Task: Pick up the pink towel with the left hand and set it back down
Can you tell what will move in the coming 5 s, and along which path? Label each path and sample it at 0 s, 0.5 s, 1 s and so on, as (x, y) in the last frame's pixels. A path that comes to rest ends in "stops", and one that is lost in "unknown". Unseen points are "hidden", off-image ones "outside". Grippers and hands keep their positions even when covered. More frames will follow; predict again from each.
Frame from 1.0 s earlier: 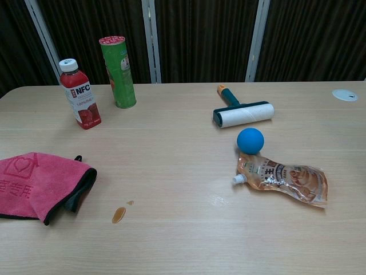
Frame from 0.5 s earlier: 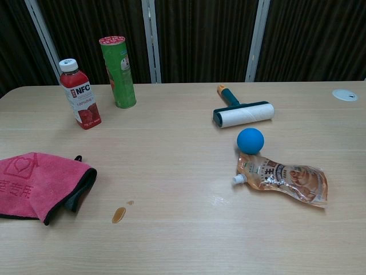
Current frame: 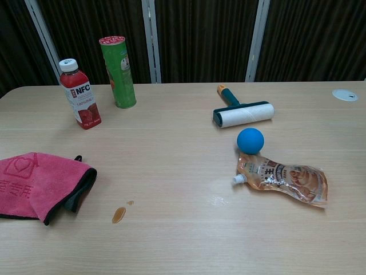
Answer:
pink towel with black trim: (41, 186) (41, 186) (41, 186) (43, 184) (55, 168) (86, 135) (124, 172) (123, 211) (99, 214) (53, 185) (29, 174)
robot's left hand: outside outside (21, 156) (47, 175) (54, 152) (93, 99) (135, 144) (138, 200) (99, 194) (56, 167) (18, 154)

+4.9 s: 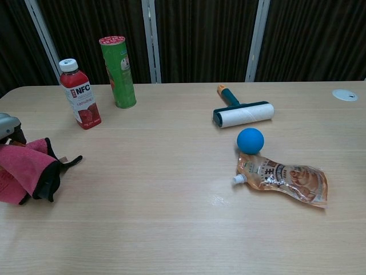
pink towel with black trim: (18, 171) (71, 187) (115, 196) (100, 178) (31, 139) (26, 124) (24, 155) (9, 164) (3, 170) (19, 191) (27, 203)
robot's left hand: (19, 155) (62, 167) (138, 184) (110, 160) (34, 123) (37, 108) (27, 101) outside outside (13, 131) (5, 116)

